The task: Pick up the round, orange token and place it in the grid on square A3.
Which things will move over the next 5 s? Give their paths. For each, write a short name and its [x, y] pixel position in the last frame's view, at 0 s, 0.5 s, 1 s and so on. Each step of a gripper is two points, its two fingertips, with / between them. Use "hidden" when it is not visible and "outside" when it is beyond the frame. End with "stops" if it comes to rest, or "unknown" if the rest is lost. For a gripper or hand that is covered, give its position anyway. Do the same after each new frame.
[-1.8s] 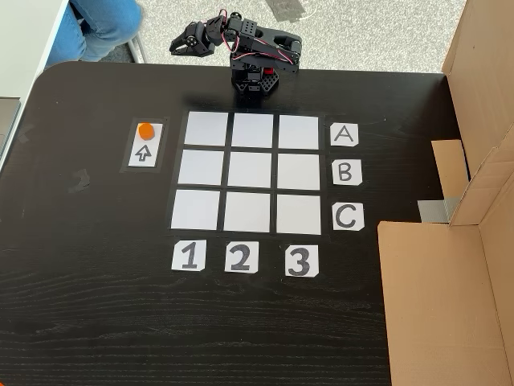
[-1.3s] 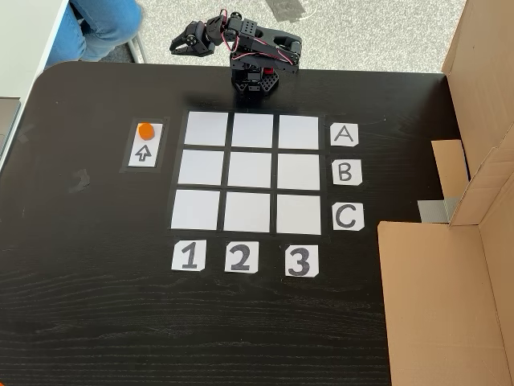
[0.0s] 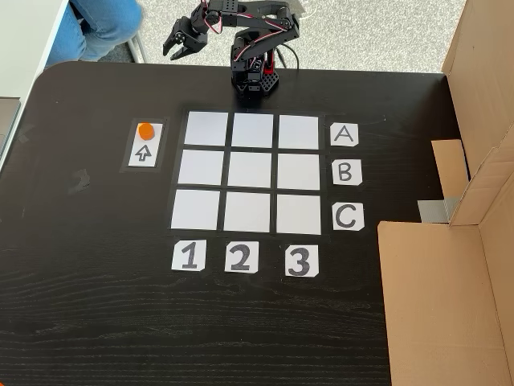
round orange token: [145, 131] [145, 131] [145, 131] [145, 131] [145, 131] [145, 131] [145, 131] [145, 131] [150, 125] [147, 112] [149, 102]
gripper: [169, 61]/[166, 58] [155, 58]/[134, 51] [151, 75]/[118, 76] [158, 89]/[122, 99] [162, 102]/[128, 117] [160, 111]/[129, 132] [160, 117]/[136, 143] [154, 121]/[131, 147] [153, 125]/[148, 132] [138, 115]/[132, 122] [149, 100]/[146, 107]

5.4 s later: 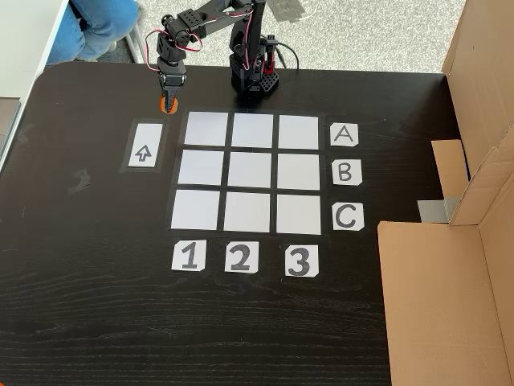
round orange token: [169, 105] [215, 109] [259, 112] [285, 114] [291, 119] [292, 124] stops
gripper: [165, 103]/[168, 111] [211, 116]/[219, 121] [256, 114]/[267, 115] [283, 117]/[294, 117] [286, 123]/[296, 124] [288, 128]/[299, 129] [284, 125]/[315, 131] [271, 130]/[300, 139] [213, 124]/[221, 130] [141, 53]/[141, 52] [154, 32]/[154, 32]

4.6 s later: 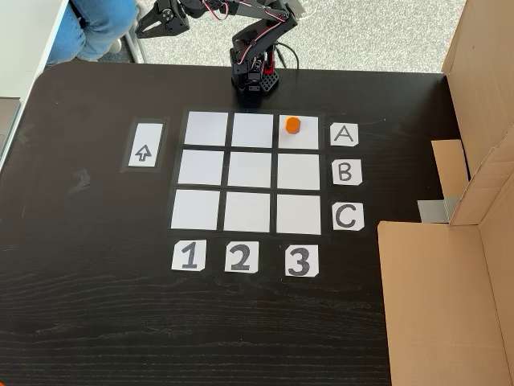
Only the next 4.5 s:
gripper: [137, 38]/[136, 38] [160, 33]/[160, 33] [170, 39]/[170, 39] [174, 47]/[174, 47] stops

